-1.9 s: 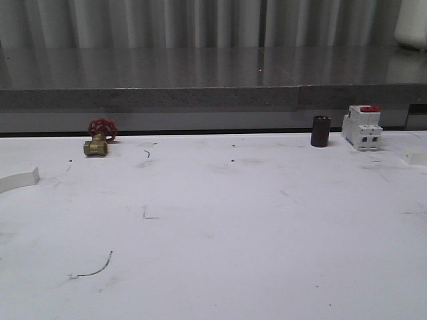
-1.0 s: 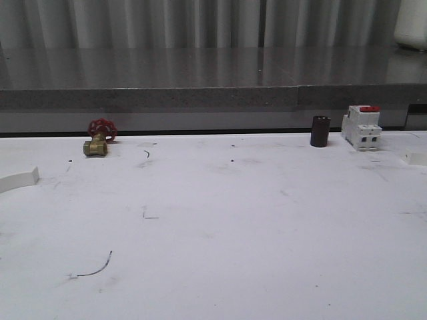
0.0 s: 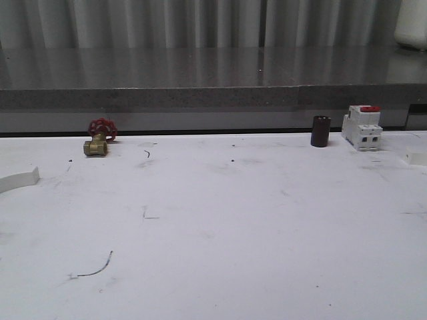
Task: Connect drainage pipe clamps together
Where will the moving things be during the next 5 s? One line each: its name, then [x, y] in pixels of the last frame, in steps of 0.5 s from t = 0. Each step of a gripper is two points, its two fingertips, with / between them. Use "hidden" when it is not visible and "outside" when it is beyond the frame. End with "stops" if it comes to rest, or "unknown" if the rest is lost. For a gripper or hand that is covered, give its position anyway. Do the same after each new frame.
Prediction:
white half-ring pipe clamp: [4, 198] [4, 198] [4, 198] [4, 198] [4, 198] [4, 198] [10, 193] [49, 175] [132, 180] [171, 190] [171, 199]
robot's left gripper: outside outside outside outside outside outside outside [11, 168]/[23, 168] [139, 155]/[150, 153] [149, 177]/[160, 176] [136, 178]/[174, 174]

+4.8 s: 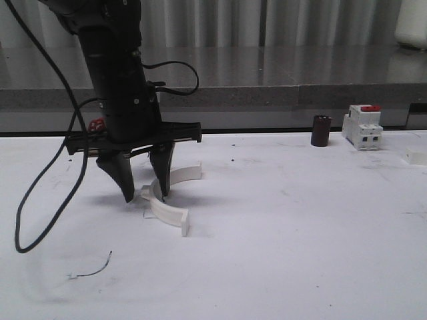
robot's left gripper: [142, 178]/[167, 175] [145, 148]/[184, 143] [133, 102]/[146, 102] [72, 73]/[72, 73] outside outside outside outside stops

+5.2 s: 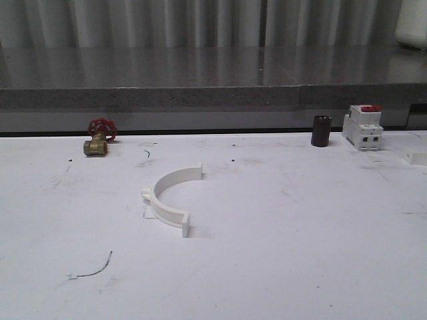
white half-ring pipe clamp: [426, 175] [426, 175] [426, 173] [426, 162] [414, 155] [344, 165] [274, 175] [223, 192] [220, 199] [218, 197] [217, 196]
robot's right gripper: outside outside outside outside outside [405, 119]/[426, 121] [273, 164]/[291, 168] [239, 193]/[256, 197] [235, 204]/[251, 208] [234, 198]/[249, 203] [233, 199]/[249, 203]

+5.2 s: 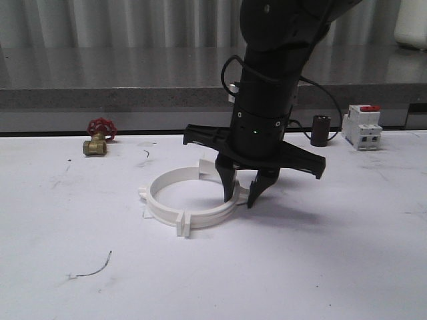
robot's right gripper: [231, 198]/[250, 204] [227, 196]/[252, 203] [228, 192]/[253, 200] [235, 141]/[262, 149] [281, 78]/[281, 78] outside outside outside stops

